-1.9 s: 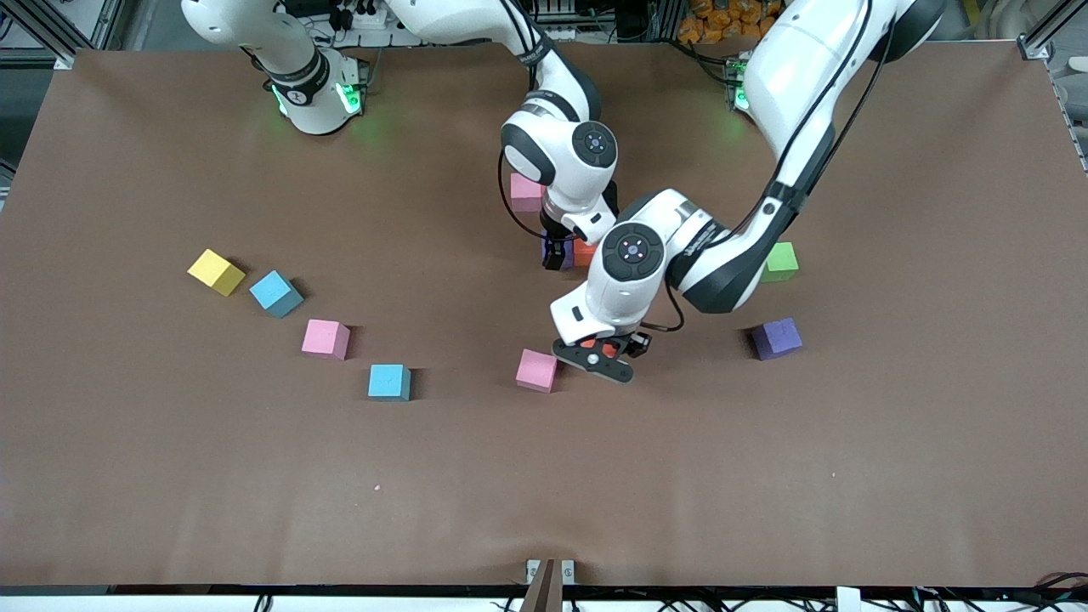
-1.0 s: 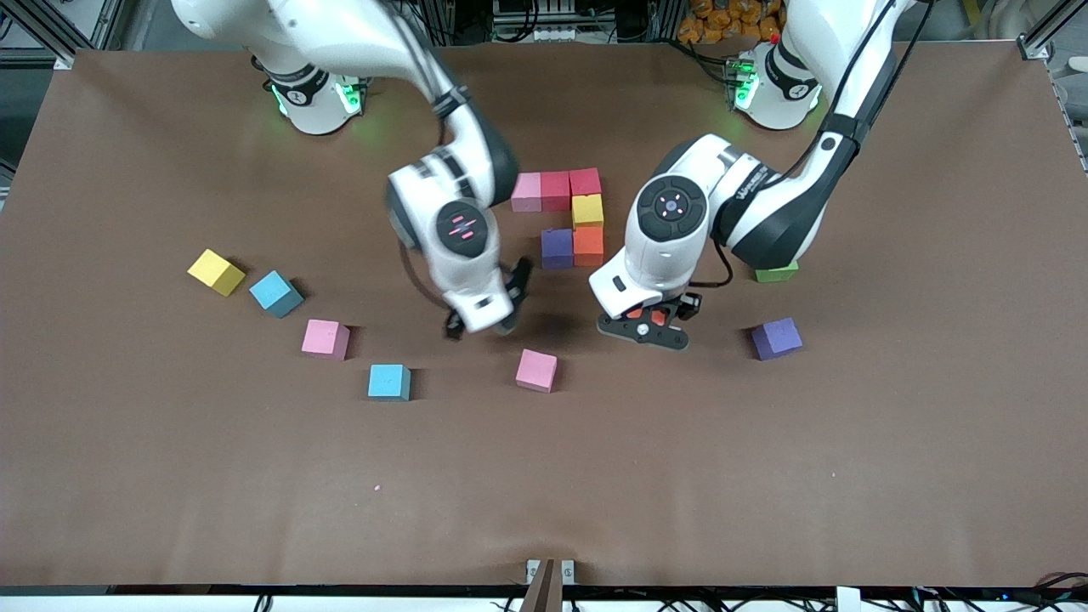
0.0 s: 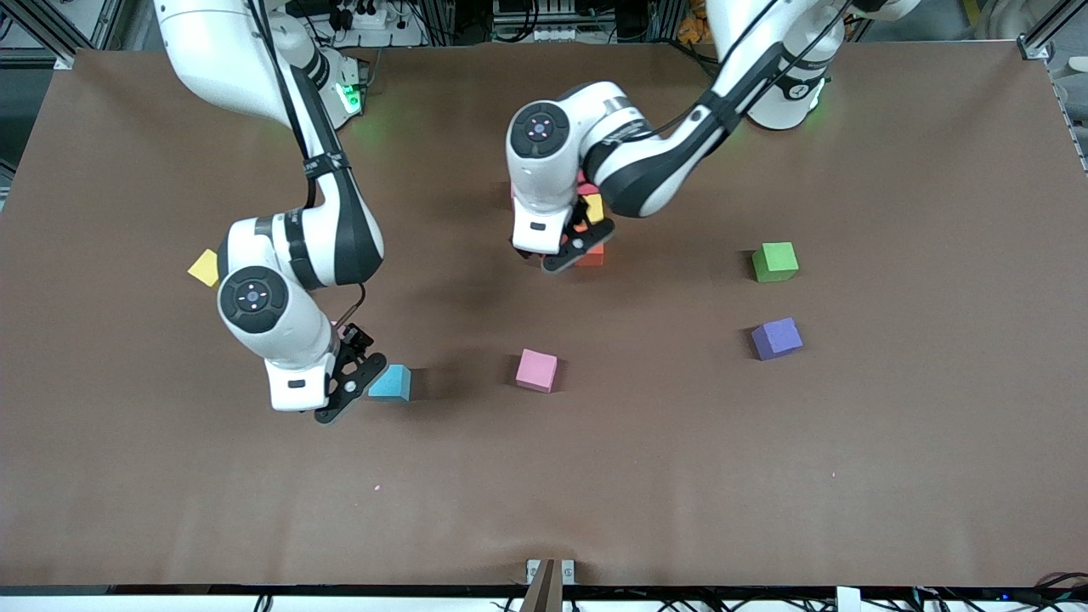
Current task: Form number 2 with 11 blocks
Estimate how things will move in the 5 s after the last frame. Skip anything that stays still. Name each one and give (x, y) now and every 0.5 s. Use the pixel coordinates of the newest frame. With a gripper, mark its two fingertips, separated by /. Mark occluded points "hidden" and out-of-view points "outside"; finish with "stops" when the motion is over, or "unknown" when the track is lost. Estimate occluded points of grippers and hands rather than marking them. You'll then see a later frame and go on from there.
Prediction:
orange block: (566, 235) (509, 243) (495, 243) (496, 246) (501, 249) (507, 250) (511, 250) (515, 250) (518, 250) stops
robot's left gripper: (540, 253)/(563, 238) (498, 252)/(509, 230) (494, 248)/(498, 224) (498, 254)/(498, 230) (504, 258)/(504, 234) (509, 257)/(509, 233) (512, 256)/(511, 233) (516, 256)/(515, 233) (521, 259)/(519, 235) stops
robot's right gripper: (321, 398)/(360, 360) (335, 395)/(376, 359) (336, 398)/(379, 358) (288, 419)/(333, 384) (312, 411)/(359, 382) (360, 386)/(407, 372) (358, 383)/(403, 376) (368, 381)/(412, 375) (364, 386)/(408, 383) (359, 387)/(402, 384) (370, 388)/(398, 386)

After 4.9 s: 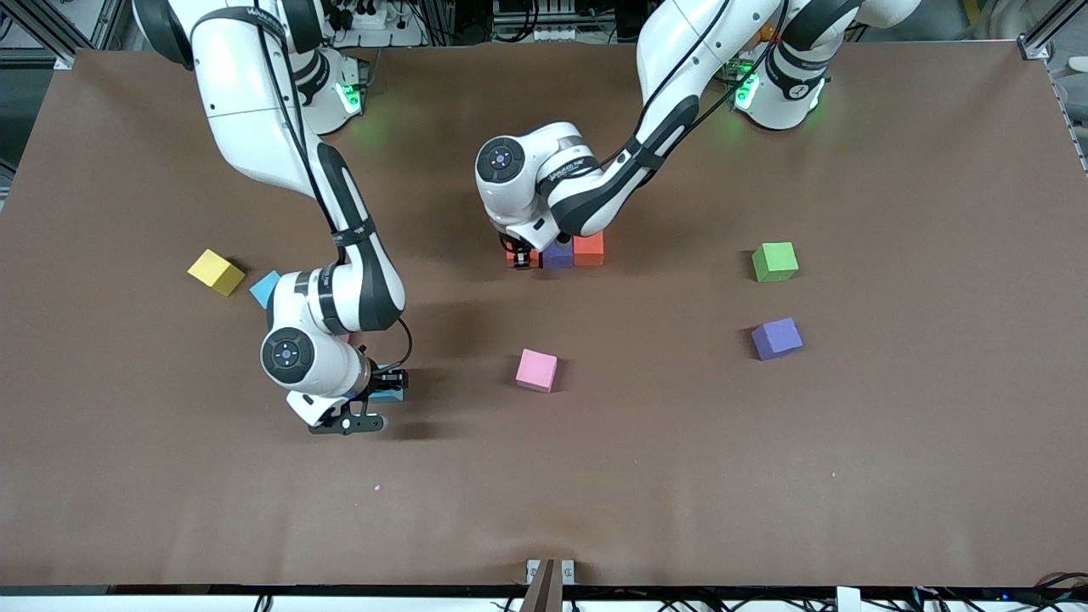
light blue block: (389, 382) (399, 372) (418, 359) (421, 357) (435, 349) (456, 339) (487, 325) (511, 311) (520, 302) (523, 296) (526, 291)
robot's left gripper: (524, 261)/(522, 237) (527, 263)/(525, 240) (527, 267)/(524, 234) (528, 268)/(525, 228) (530, 265)/(528, 225) (534, 266)/(532, 224) (566, 286)/(566, 242) (613, 327)/(617, 280) (640, 356)/(649, 308) (641, 388)/(649, 339) (633, 391)/(652, 345)
robot's right gripper: (369, 387)/(397, 386) (382, 374)/(410, 372) (402, 362)/(430, 359) (405, 359)/(433, 357) (419, 351)/(447, 350) (435, 344)/(463, 342) (469, 330)/(497, 330) (496, 312)/(524, 311) (506, 302)/(533, 300) (511, 296)/(537, 294) (511, 294)/(538, 292)

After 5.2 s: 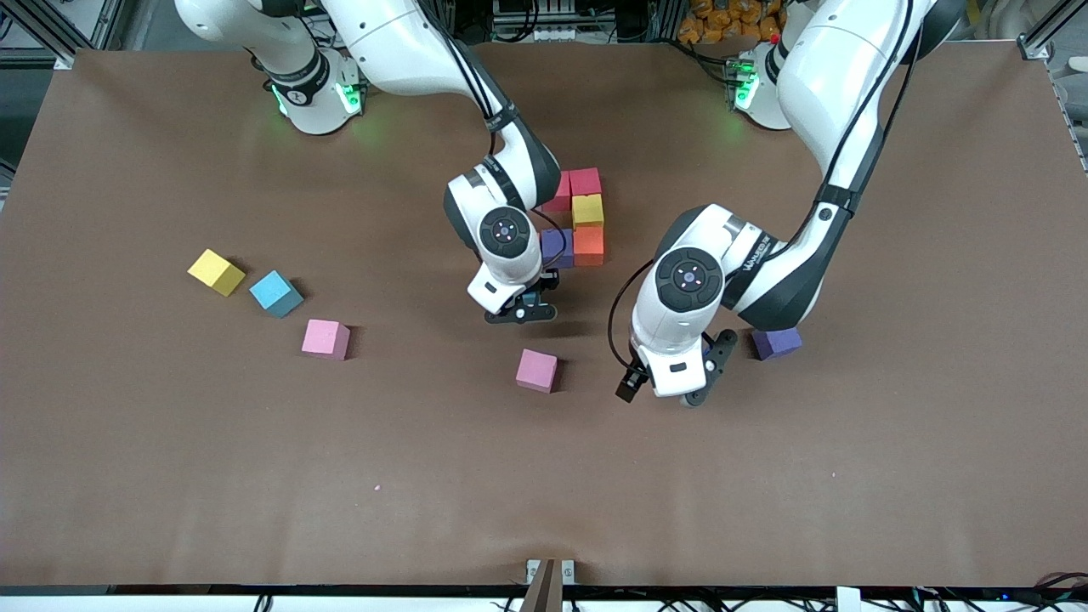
robot's left gripper: (630, 389)/(655, 347) (623, 385)/(662, 354) (627, 386)/(671, 360) (629, 385)/(676, 363) (609, 385)/(657, 371) (570, 388)/(619, 383) (541, 378)/(589, 381) (529, 375)/(576, 380) (522, 372)/(568, 378) (518, 375)/(563, 385) (514, 373)/(558, 384)
robot's right gripper: (511, 292)/(538, 289) (511, 285)/(538, 283) (511, 284)/(538, 282) (505, 283)/(548, 280) (468, 293)/(516, 292) (384, 335)/(433, 335) (326, 347)/(373, 345) (302, 354)/(349, 348) (291, 351)/(337, 344) (298, 342)/(342, 338) (297, 341)/(341, 338)

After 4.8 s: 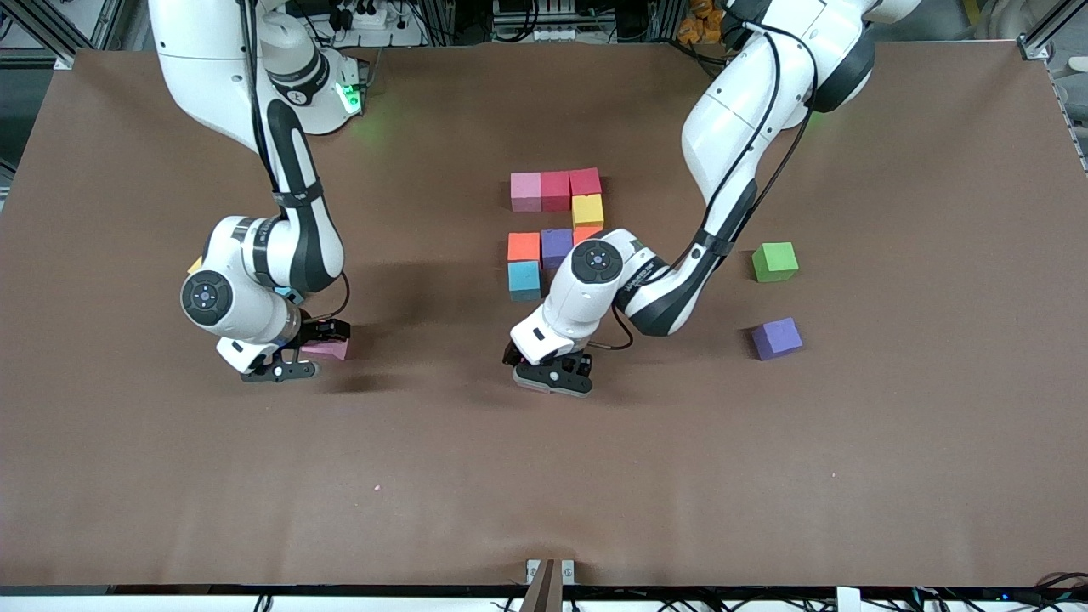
pink block: (537, 371) (537, 371) (537, 371) (537, 370) (534, 368) (531, 361) (525, 353) (537, 347) (540, 342) (532, 332) (527, 326)
robot's left gripper: (515, 375)/(560, 385) (512, 371)/(557, 382) (512, 372)/(556, 383) (517, 376)/(547, 383) (515, 374)/(543, 381) (516, 370)/(544, 374) (505, 362)/(534, 360) (522, 357)/(551, 352) (526, 353)/(554, 345) (516, 339)/(543, 332) (509, 335)/(537, 332)
robot's right gripper: (298, 341)/(342, 337) (298, 341)/(341, 337) (300, 341)/(344, 337) (301, 341)/(344, 337) (301, 341)/(344, 337) (301, 341)/(344, 337) (301, 341)/(345, 337) (303, 342)/(344, 338) (313, 342)/(339, 340) (317, 342)/(343, 340) (322, 342)/(348, 340)

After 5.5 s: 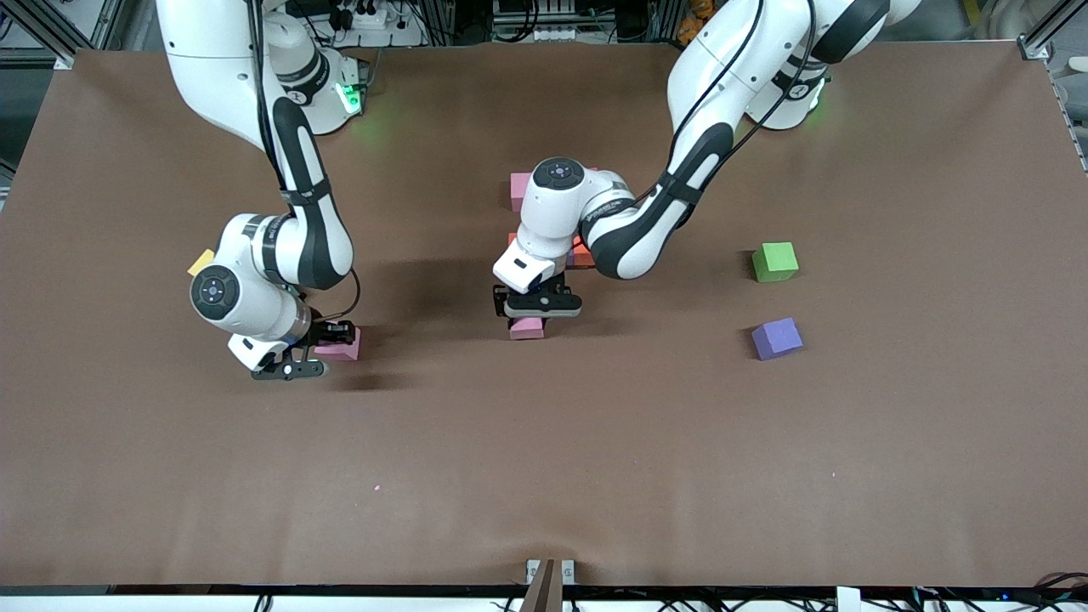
pink block: (338, 342) (338, 342) (338, 342) (339, 342) (344, 340) (357, 335) (362, 330) (361, 328) (390, 324) (434, 317) (478, 311)
robot's left gripper: (510, 326)/(538, 326) (514, 322)/(541, 322) (513, 320)/(541, 320) (513, 317)/(540, 317) (511, 316)/(539, 316) (504, 314)/(548, 315) (508, 325)/(553, 325) (529, 342)/(574, 337) (559, 353)/(604, 340) (604, 355)/(651, 339) (653, 351)/(704, 339)
robot's right gripper: (323, 342)/(349, 340) (322, 342)/(349, 340) (323, 342)/(349, 340) (322, 342)/(349, 340) (325, 341)/(352, 338) (344, 335)/(371, 334) (346, 327)/(373, 325) (345, 327)/(372, 325) (352, 326)/(380, 327) (397, 314)/(424, 320) (463, 299)/(488, 311)

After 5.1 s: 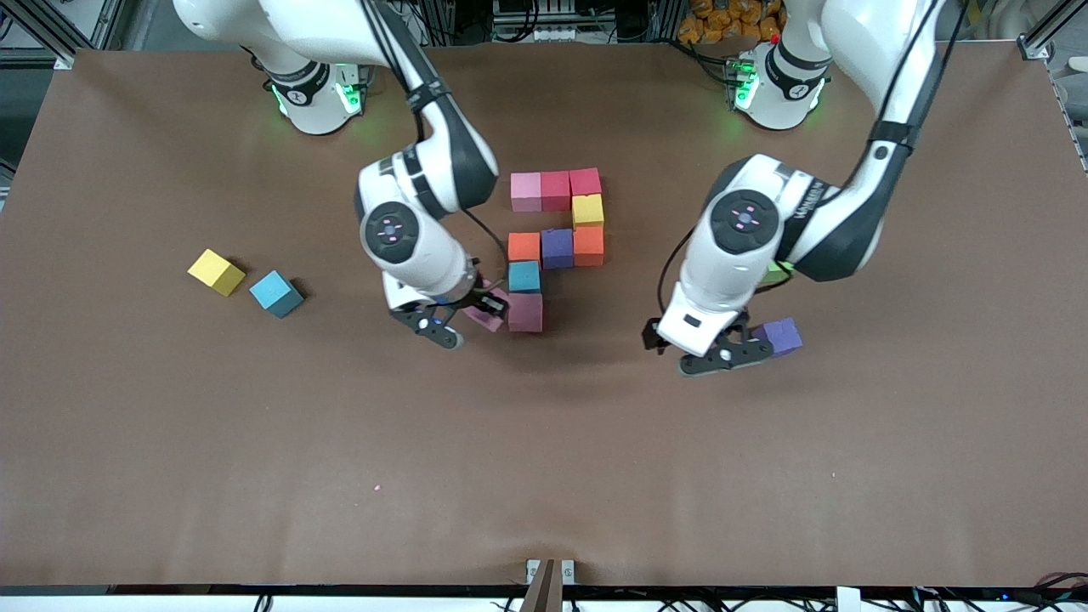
pink block: (486, 309) (540, 299) (566, 296) (563, 304) stops
purple block: (777, 338) hidden (777, 338) (777, 338) (777, 338) (777, 338) (777, 338) (776, 339) (766, 339) (742, 337) (723, 335)
robot's left gripper: (661, 350)/(713, 339) (738, 349)/(794, 350) (777, 341)/(830, 343) (770, 341)/(818, 340) (768, 342)/(813, 335) (763, 343)/(807, 336) (760, 346)/(804, 338) (757, 347)/(797, 339) (761, 351)/(784, 342) (739, 353)/(759, 338) (707, 348)/(722, 328)
robot's right gripper: (475, 298)/(500, 312) (527, 291)/(545, 312) (559, 279)/(569, 306) (557, 290)/(560, 318) (559, 295)/(562, 322) (558, 298)/(561, 324) (557, 297)/(561, 323) (557, 296)/(561, 323) (554, 288)/(560, 331) (553, 281)/(560, 324) (537, 282)/(545, 325)

